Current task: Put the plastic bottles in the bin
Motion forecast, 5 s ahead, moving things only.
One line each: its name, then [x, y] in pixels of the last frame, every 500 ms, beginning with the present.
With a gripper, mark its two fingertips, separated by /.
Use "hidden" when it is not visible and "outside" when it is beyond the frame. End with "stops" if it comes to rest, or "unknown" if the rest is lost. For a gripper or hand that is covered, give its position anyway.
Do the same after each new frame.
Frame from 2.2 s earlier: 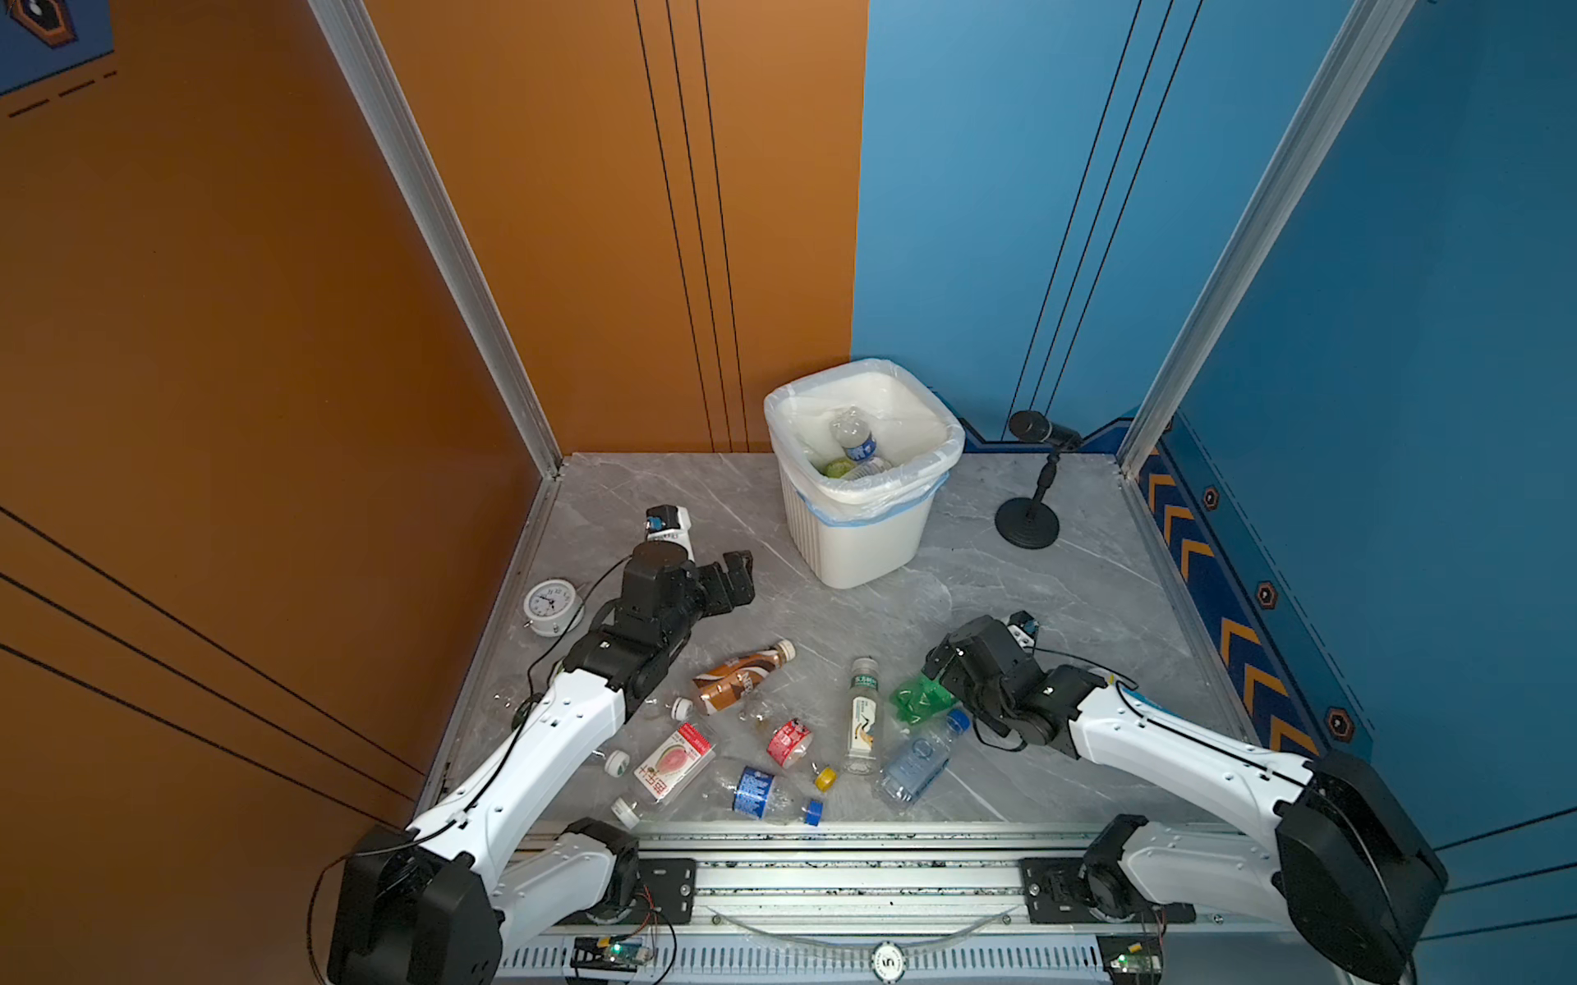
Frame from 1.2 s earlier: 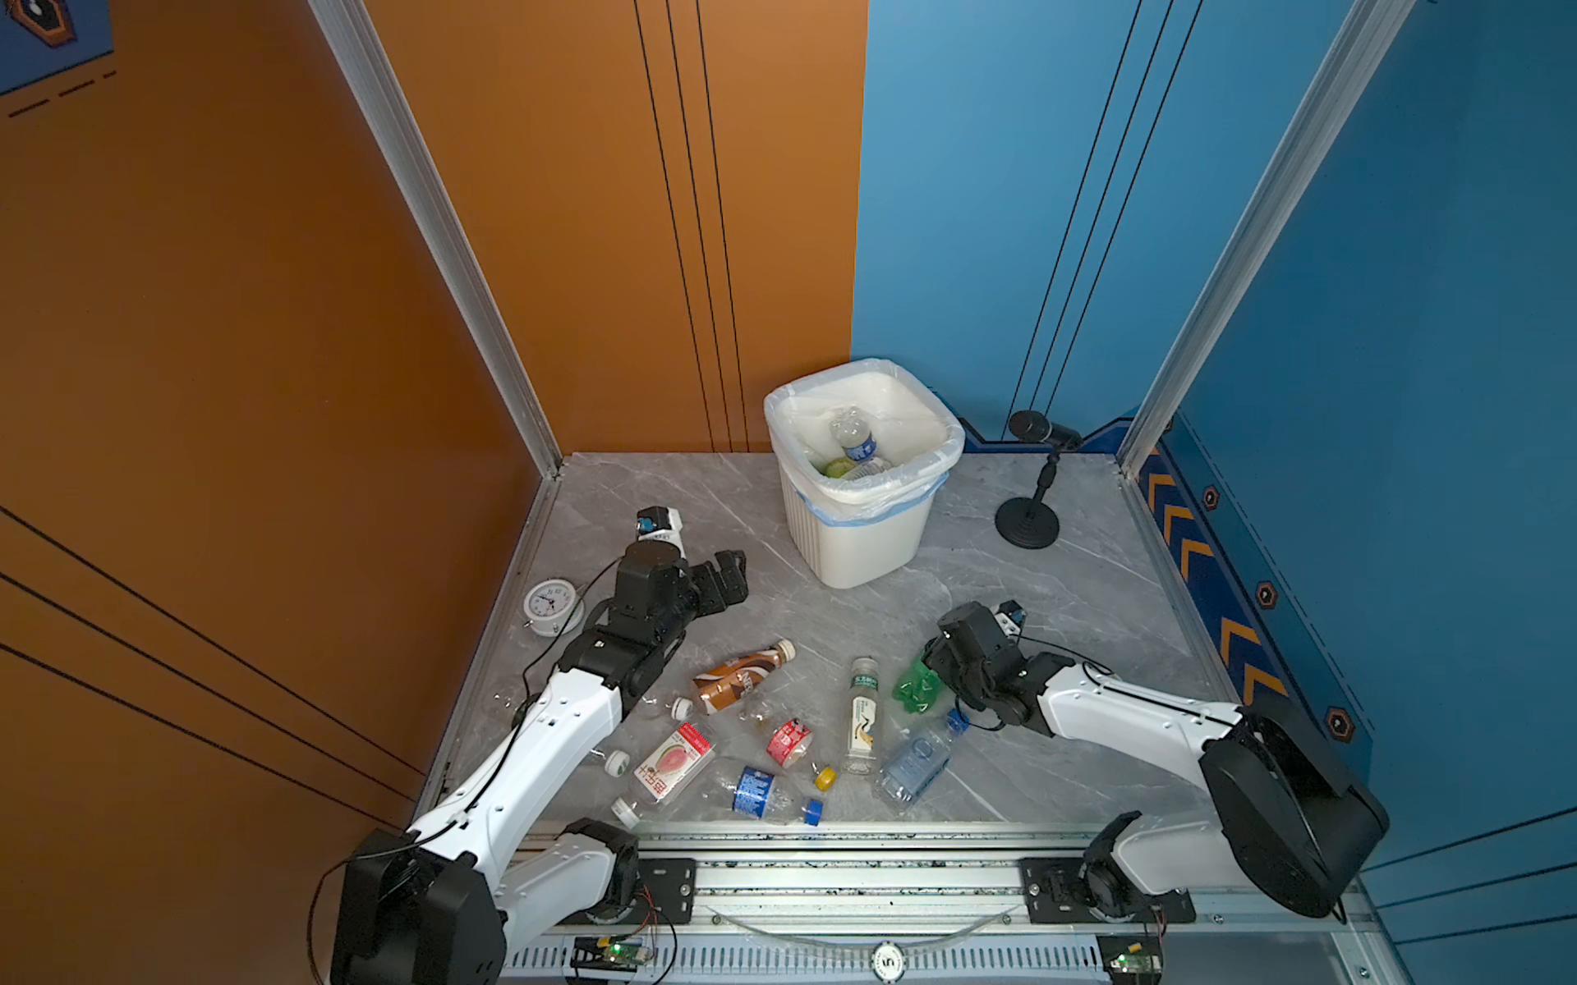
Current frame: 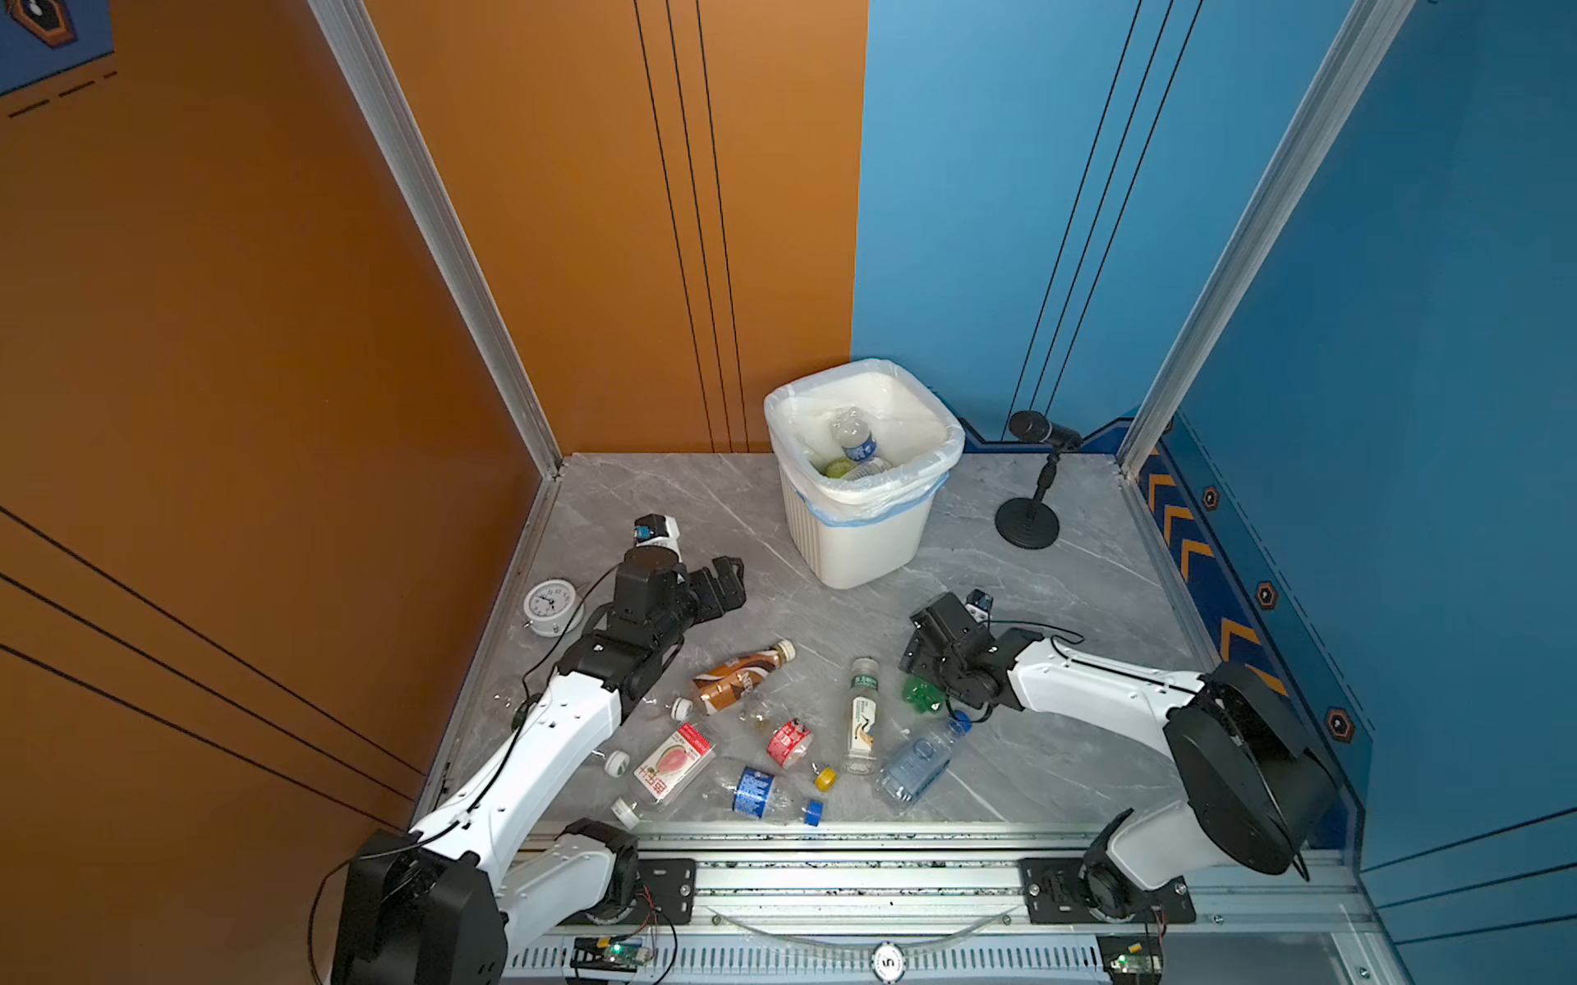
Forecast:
green plastic bottle: [926, 675] [922, 653] [963, 505] [922, 402] [874, 399] [879, 426] stops
robot's left gripper: [686, 581]/[740, 564] [681, 584]/[735, 566] [681, 593]/[734, 574] [676, 598]/[729, 578] [671, 605]/[724, 583] [673, 606]/[724, 583] [706, 620]/[758, 600] [794, 680]/[849, 678] [819, 712]/[874, 716] [838, 726]/[897, 734] [850, 724]/[901, 734]
robot's right gripper: [910, 654]/[957, 678] [907, 636]/[939, 652] [942, 506]/[976, 520] [900, 406]/[936, 414] [851, 395]/[888, 402] [891, 404]/[955, 416] [980, 550]/[1040, 575] [985, 545]/[1043, 575] [991, 550]/[1047, 581] [1003, 557]/[1058, 589] [1011, 559]/[1066, 592]

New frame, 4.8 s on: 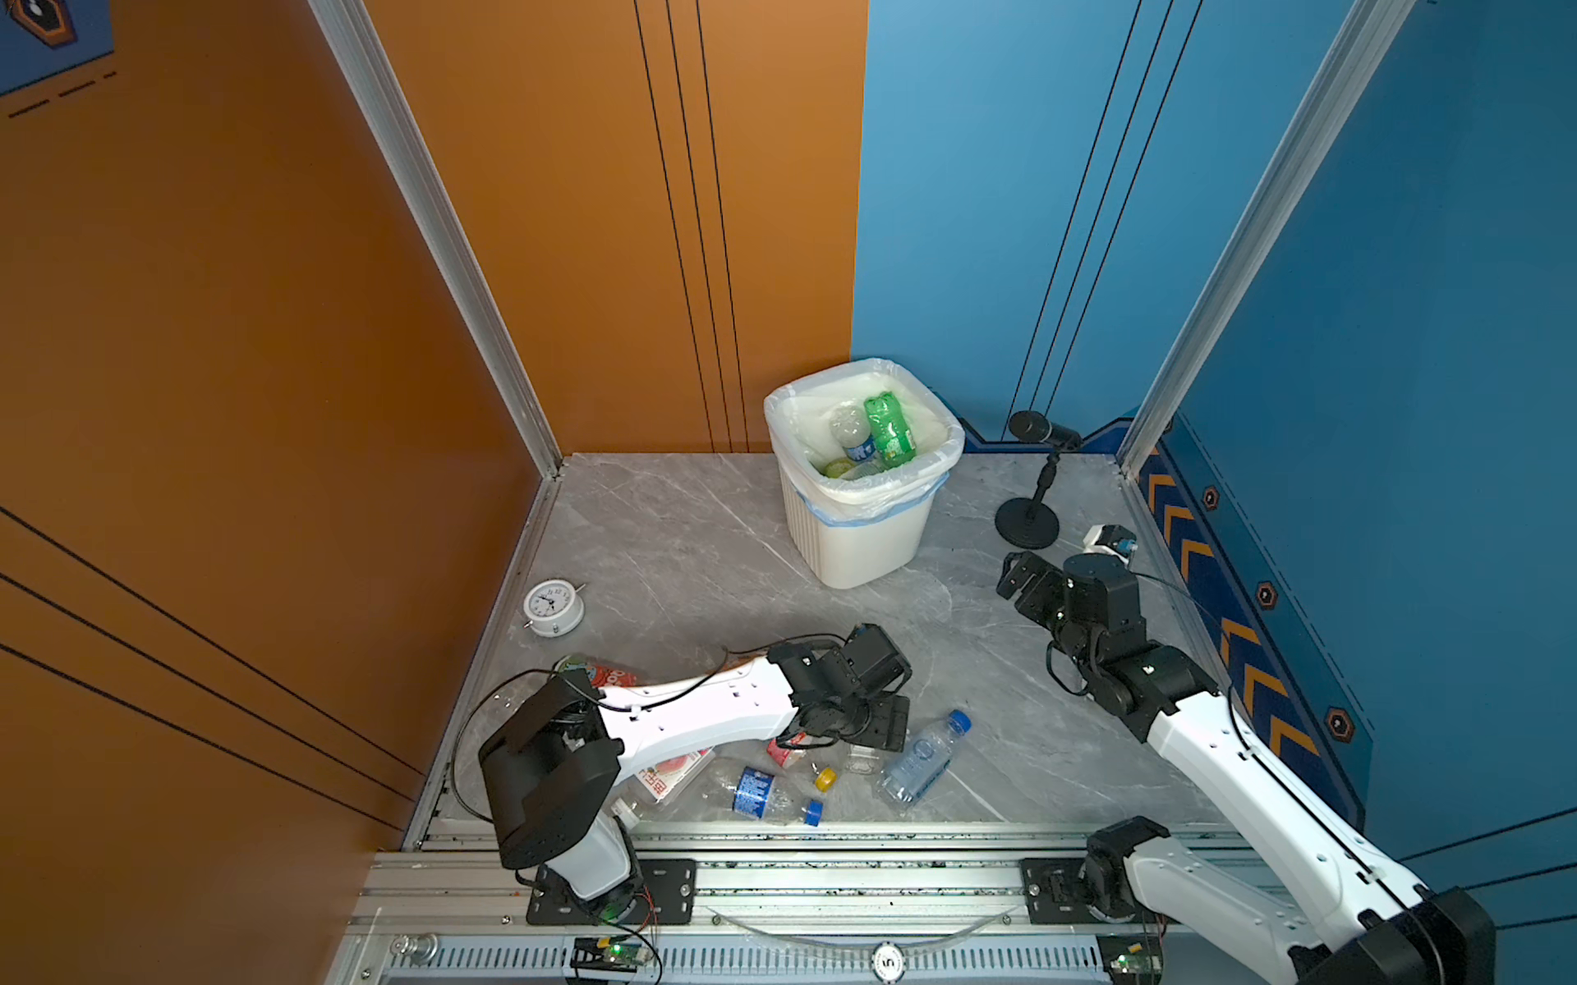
clear bottle with white and green label: [862, 714] [872, 701] [875, 678] [888, 605] [882, 462] [839, 405] [825, 439] stops
robot's left gripper: [847, 721]/[903, 731] [849, 722]/[892, 729] [852, 707]/[885, 709] [883, 629]/[913, 638] [863, 468]/[896, 481] [817, 398]/[849, 403] [773, 406]/[834, 409] [694, 551]/[753, 542] [668, 565]/[724, 549] [659, 570]/[713, 552] [649, 577]/[703, 557]
robot's right gripper: [1009, 558]/[1064, 591] [1013, 560]/[1067, 594] [1016, 559]/[1070, 594] [1016, 560]/[1070, 595] [1021, 558]/[1073, 594] [1025, 556]/[1077, 593] [1022, 564]/[1073, 601] [963, 636]/[1018, 670] [921, 726]/[985, 757] [894, 741]/[950, 772] [881, 732]/[914, 753]

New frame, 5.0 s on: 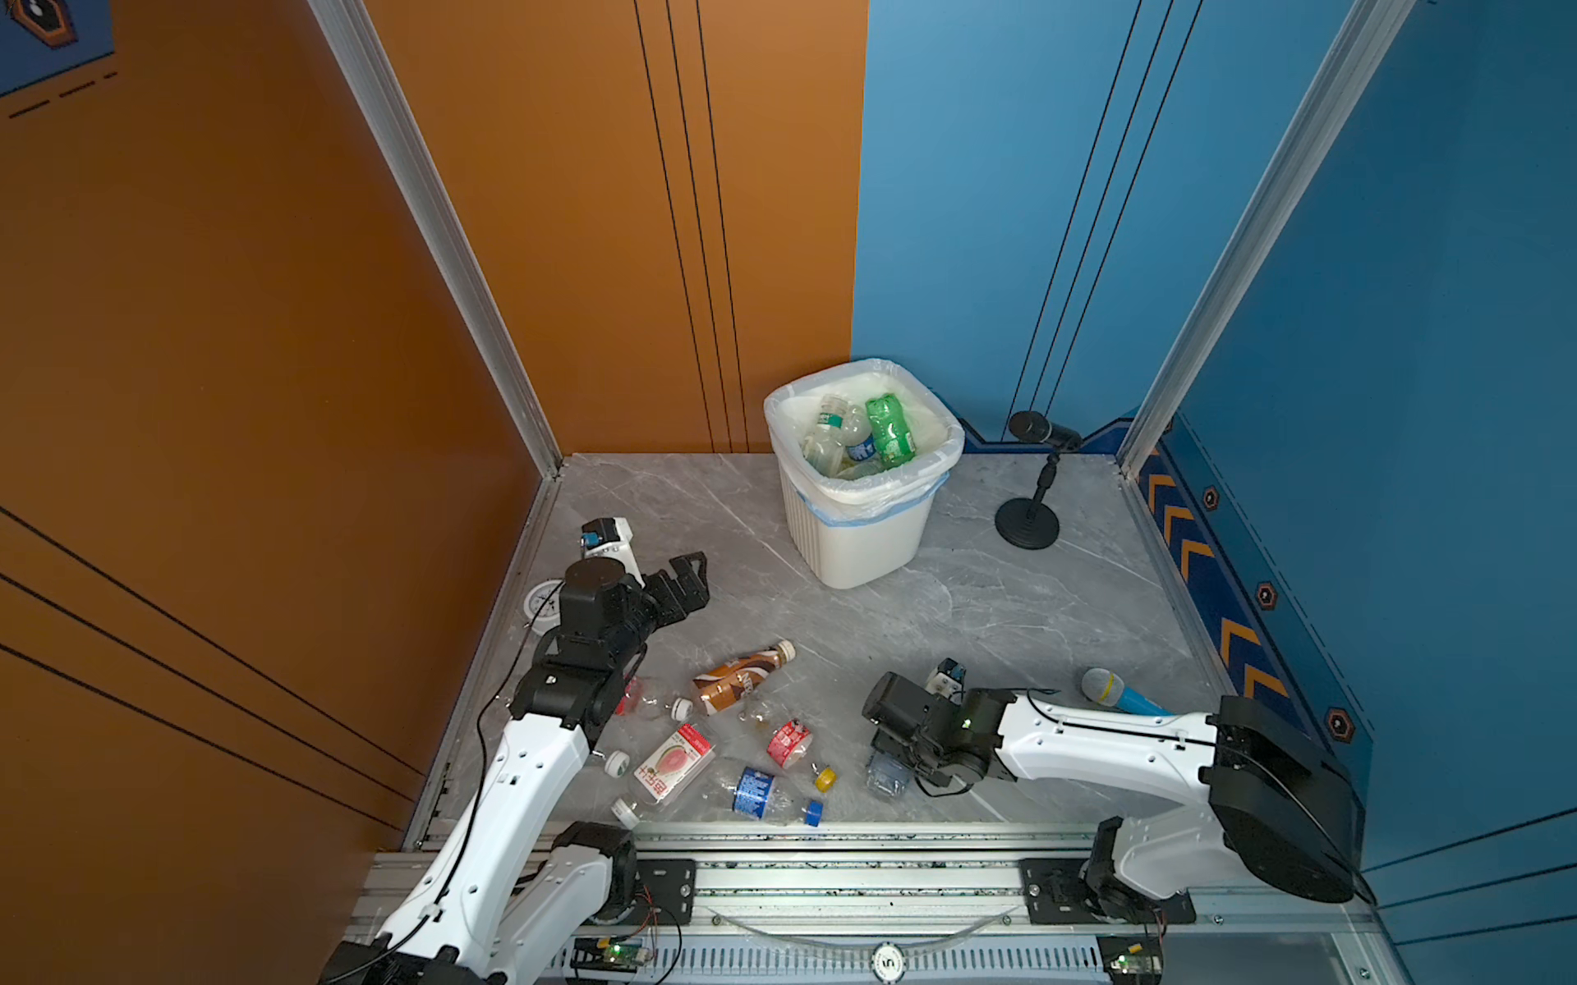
blue-tinted bottle with blue cap: [899, 749] [897, 699] [924, 552] [908, 433] [890, 400] [871, 410] [860, 416] stops
robot's left gripper: [649, 577]/[703, 557] [647, 586]/[700, 564] [650, 600]/[701, 576] [649, 603]/[701, 578] [649, 609]/[700, 584] [649, 610]/[699, 585] [654, 615]/[703, 588] [686, 640]/[739, 628] [701, 673]/[753, 676] stops
robot's right gripper: [881, 732]/[914, 753] [876, 686]/[906, 703] [905, 553]/[937, 568] [896, 411]/[928, 428] [873, 375]/[903, 392] [859, 379]/[911, 411] [964, 500]/[1019, 530] [1000, 542]/[1054, 577] stops

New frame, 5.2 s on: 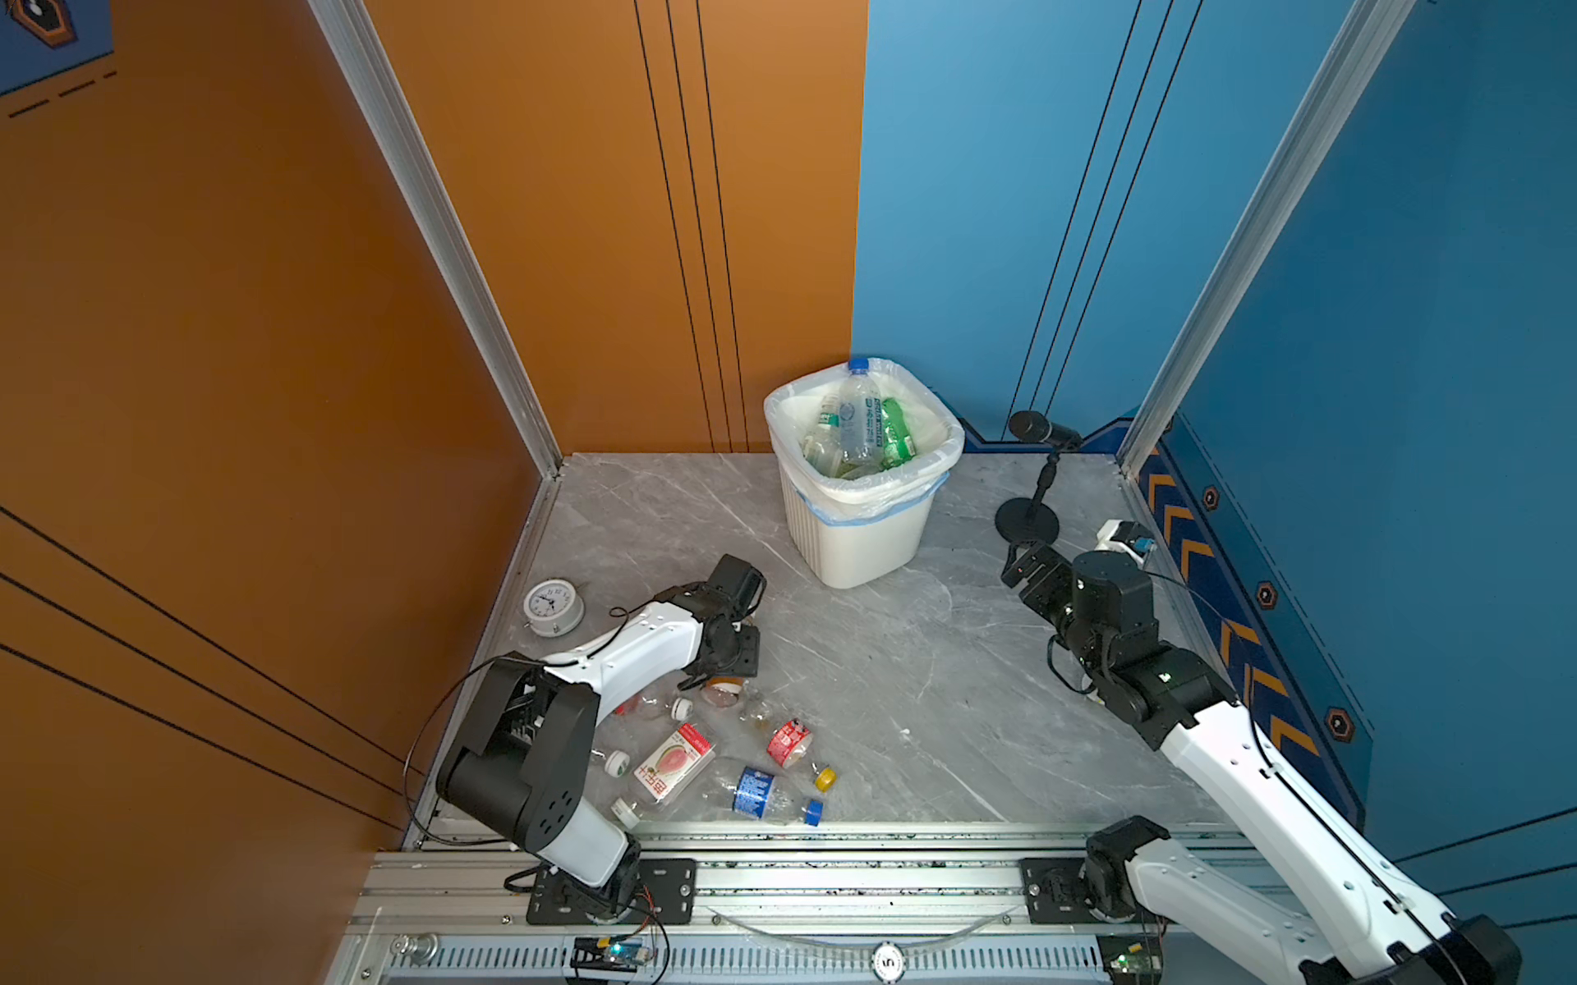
brown coffee bottle: [729, 653] [742, 556] [767, 439] [806, 407] [821, 425] stops
red-label bottle with yellow cap: [786, 739] [786, 739] [786, 739] [786, 739] [786, 739] [786, 739] [786, 739] [786, 739] [786, 739] [792, 731] [815, 691]
robot's left gripper: [714, 661]/[749, 662] [726, 588]/[759, 586] [754, 452]/[786, 451] [801, 403]/[828, 399] [789, 407]/[839, 391] [720, 500]/[774, 487] [686, 572]/[742, 555] [670, 586]/[725, 566] [660, 589]/[715, 567] stops
robot's right gripper: [1015, 544]/[1065, 583] [1014, 543]/[1063, 582] [1009, 545]/[1058, 583] [1007, 547]/[1057, 584] [1011, 548]/[1061, 585] [992, 557]/[1044, 589] [866, 630]/[924, 629] [780, 714]/[835, 684] [754, 742]/[806, 705] [771, 740]/[811, 711] [789, 707]/[821, 687]

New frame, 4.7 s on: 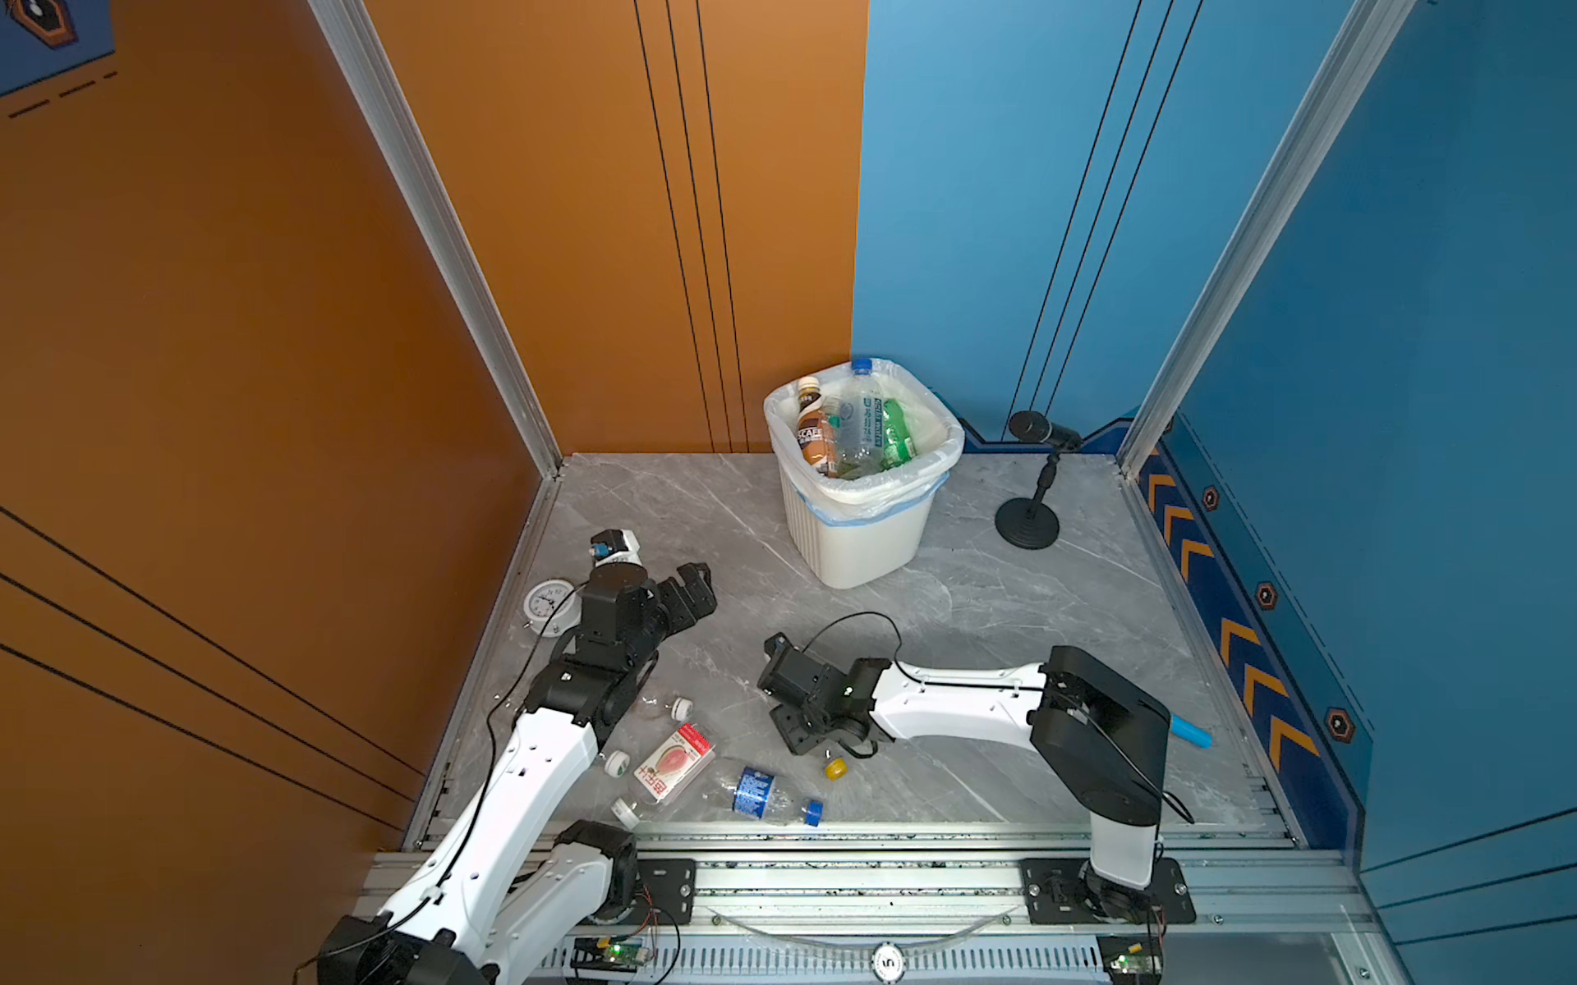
red-label bottle with yellow cap: [796, 726] [828, 667] [898, 474] [910, 380] [902, 412] [906, 427] stops
clear bottle with blue label: [761, 795] [761, 795] [761, 795] [761, 795] [761, 795] [761, 795] [761, 795] [761, 795] [761, 795] [784, 782] [811, 727]
robot's left gripper: [653, 593]/[706, 569] [657, 599]/[710, 573] [660, 605]/[711, 578] [656, 617]/[707, 588] [656, 623]/[705, 592] [657, 634]/[705, 599] [691, 708]/[741, 669] [703, 791]/[759, 747] [728, 814]/[777, 770] [772, 782]/[802, 750] [806, 726]/[828, 703]
robot's right gripper: [782, 726]/[814, 704] [801, 658]/[836, 641] [893, 452]/[935, 447] [887, 355]/[927, 347] [872, 372]/[936, 357] [959, 435]/[1030, 434] [962, 497]/[1028, 503] [969, 495]/[1033, 504] [971, 497]/[1034, 507] [982, 496]/[1045, 508] [986, 497]/[1049, 510]

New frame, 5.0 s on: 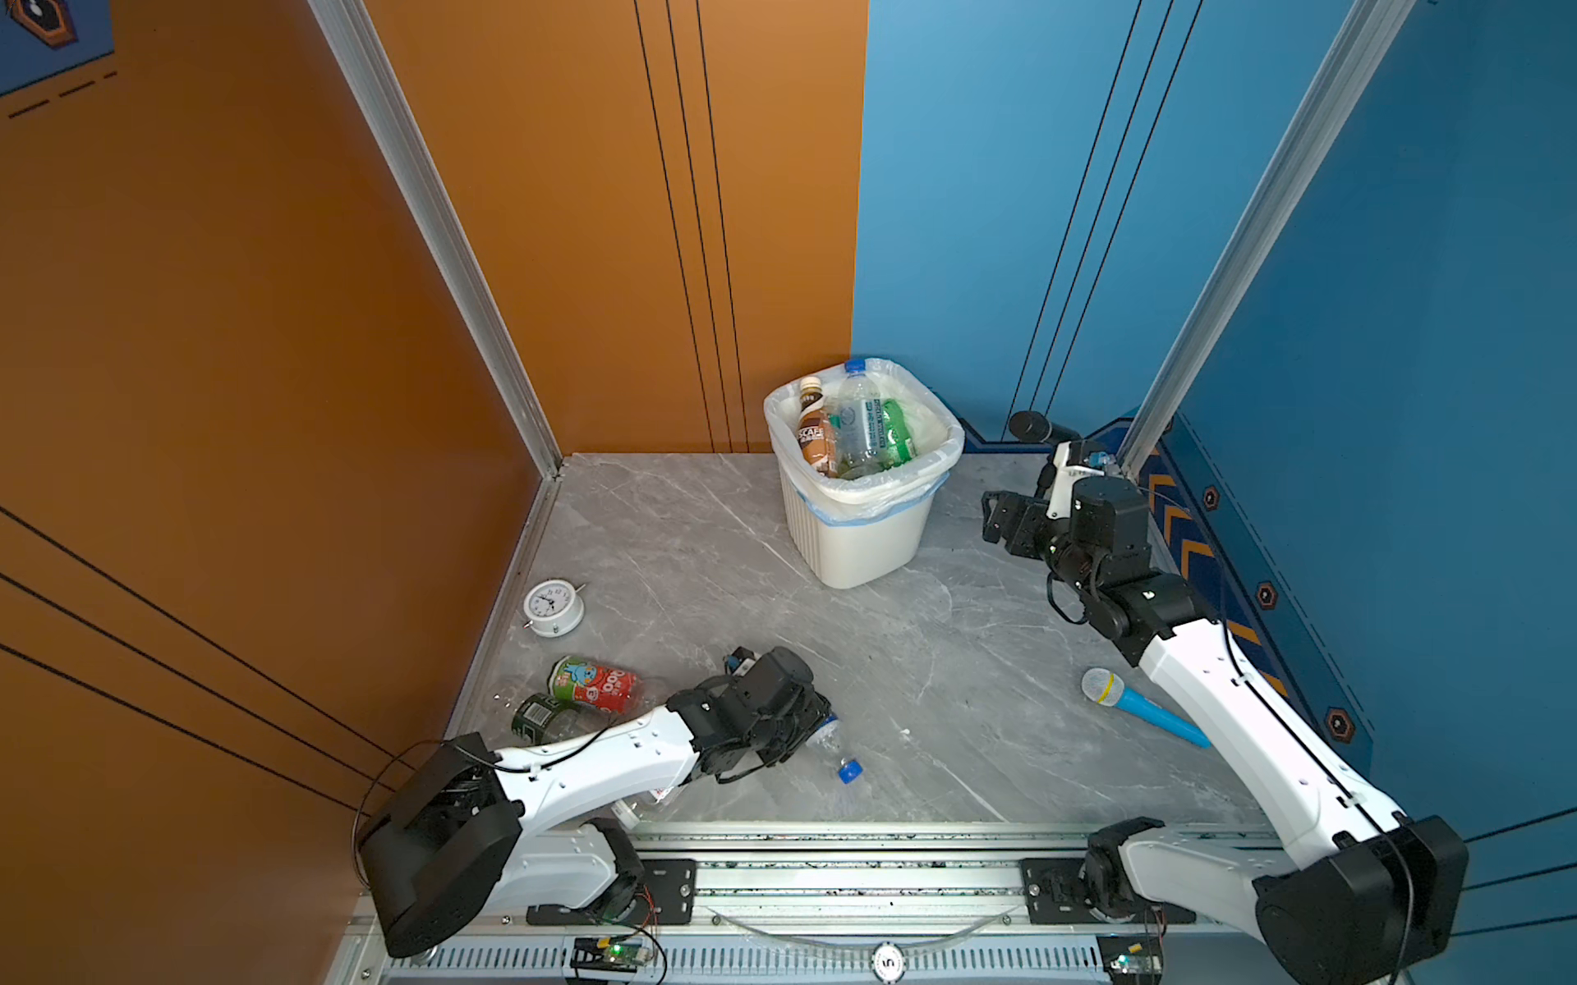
clear bottle with blue label: [811, 726] [842, 538] [862, 416] [879, 408] [898, 436] stops
robot's left gripper: [806, 726]/[828, 703] [833, 523]/[859, 511] [848, 388]/[879, 384] [857, 379]/[900, 378] [791, 405]/[853, 403] [715, 543]/[772, 530] [664, 561]/[720, 538] [620, 584]/[671, 550] [590, 590]/[633, 550] stops
robot's right gripper: [986, 497]/[1049, 510] [998, 508]/[1060, 523] [1008, 515]/[1070, 532] [1016, 515]/[1078, 533] [1012, 517]/[1073, 535] [984, 530]/[1044, 544] [831, 628]/[880, 596] [729, 716]/[743, 647] [702, 776]/[694, 703] [684, 804]/[667, 735] [676, 798]/[657, 731]

